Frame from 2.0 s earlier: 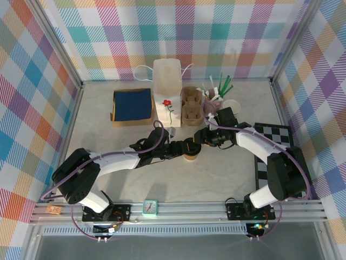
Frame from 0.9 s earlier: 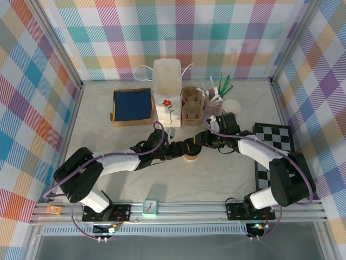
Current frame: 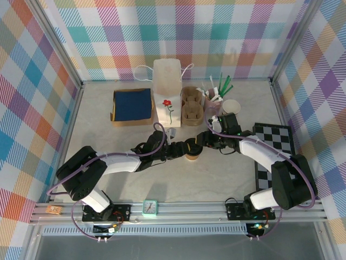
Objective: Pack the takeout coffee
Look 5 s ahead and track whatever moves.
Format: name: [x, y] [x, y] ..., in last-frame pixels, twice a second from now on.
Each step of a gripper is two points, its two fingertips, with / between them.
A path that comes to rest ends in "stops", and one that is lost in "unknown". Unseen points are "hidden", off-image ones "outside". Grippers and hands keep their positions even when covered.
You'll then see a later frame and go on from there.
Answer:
robot's right gripper: [196, 142]/[202, 143] [196, 142]/[202, 143] [196, 142]/[202, 143] [196, 141]/[203, 142] [196, 137]/[205, 139] [196, 138]/[205, 139] [200, 143]/[209, 144] [201, 149]/[209, 150] stops

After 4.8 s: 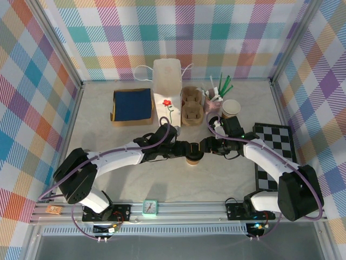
brown coffee cup with black lid: [194, 154] [194, 154] [195, 154] [195, 153] [196, 153] [198, 151] [203, 148] [205, 146] [205, 147] [205, 147] [209, 147]
robot's left gripper: [182, 152]/[190, 150] [182, 153]/[190, 152] [185, 154]/[189, 152] [185, 154]/[189, 153] [186, 154]/[190, 152] [189, 151]/[193, 149] [195, 145]/[200, 144] [194, 143]/[201, 142] [190, 141]/[199, 140] [193, 140]/[202, 138] [196, 144]/[204, 142]
robot's right gripper: [200, 148]/[207, 150] [200, 148]/[207, 150] [200, 148]/[208, 149] [200, 148]/[207, 149] [200, 148]/[207, 149] [202, 146]/[209, 147] [208, 143]/[216, 144] [209, 142]/[220, 144] [208, 139]/[221, 141] [210, 139]/[227, 141] [222, 133]/[241, 137]

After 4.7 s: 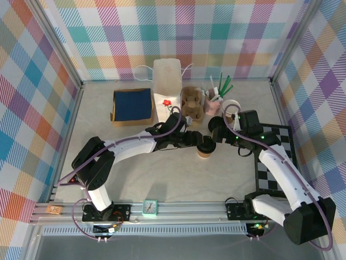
brown coffee cup with black lid: [205, 147] [212, 148] [219, 148] [221, 148] stops
robot's left gripper: [192, 142]/[201, 140] [197, 146]/[206, 143] [208, 147]/[217, 144] [211, 144]/[223, 140] [187, 127]/[199, 123] [152, 132]/[166, 129] [137, 140]/[152, 138] [133, 143]/[148, 141] stops
robot's right gripper: [216, 135]/[234, 138] [223, 133]/[241, 137] [224, 132]/[242, 137] [224, 132]/[242, 135] [213, 130]/[229, 125] [195, 131]/[207, 120] [187, 123]/[197, 111] [187, 122]/[195, 109] [188, 122]/[194, 111] [187, 122]/[191, 113] [188, 122]/[191, 116]

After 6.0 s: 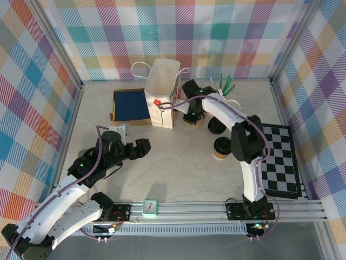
robot's right gripper: [188, 121]/[189, 119] [188, 123]/[190, 120] [188, 121]/[189, 120] [189, 114]/[190, 114] [189, 105]/[189, 105] [187, 103]/[187, 102] [188, 117]/[188, 116] [188, 117]/[188, 116] [188, 111]/[188, 111] [188, 119]/[188, 118] [186, 126]/[188, 119]

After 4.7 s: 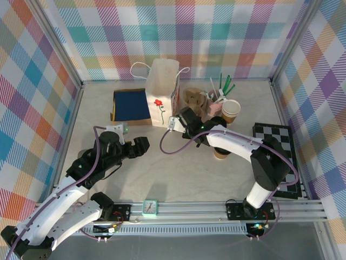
brown pulp cup carrier: [194, 108] [193, 109] [193, 110] [193, 110] [193, 110] [193, 110] [193, 110] [193, 110] [193, 111] [194, 114] [196, 117]
robot's left gripper: [132, 142]/[147, 140] [131, 142]/[147, 140] [131, 142]/[146, 140] [127, 144]/[143, 142] [127, 145]/[143, 142] [127, 144]/[144, 142] [127, 144]/[144, 142] [126, 144]/[143, 142] [126, 144]/[143, 142] [124, 142]/[140, 140] [125, 133]/[143, 130]
robot's right gripper: [188, 124]/[188, 123] [187, 123]/[190, 111] [188, 115]/[192, 101] [190, 117]/[192, 103] [190, 114]/[192, 101] [190, 111]/[192, 102] [191, 111]/[192, 102] [191, 112]/[192, 104] [191, 110]/[191, 105] [190, 110]/[190, 106] [193, 117]/[194, 112]

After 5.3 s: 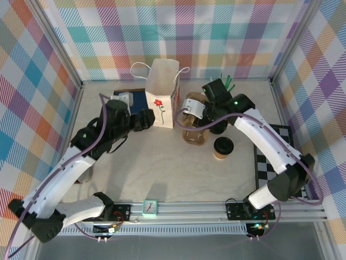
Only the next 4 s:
white paper bag with rose: [163, 94] [163, 94] [163, 94] [162, 95] [160, 103] [161, 118] [163, 127] [169, 133] [175, 137]
brown pulp cup carrier: [196, 119] [196, 120] [197, 121] [197, 122] [197, 123] [201, 123] [205, 121] [210, 117] [208, 115]
robot's left gripper: [132, 116]/[150, 113] [133, 87]/[151, 83] [140, 87]/[149, 85] [146, 87]/[146, 87] [146, 96]/[146, 96] [146, 122]/[146, 122] [148, 131]/[148, 131] [155, 137]/[155, 137] [158, 144]/[164, 141]
robot's right gripper: [194, 122]/[195, 117] [195, 124]/[197, 119] [196, 123]/[198, 118] [196, 124]/[197, 120] [197, 124]/[199, 120] [198, 125]/[199, 121] [203, 122]/[204, 118] [207, 118]/[209, 114] [207, 113]/[208, 110]

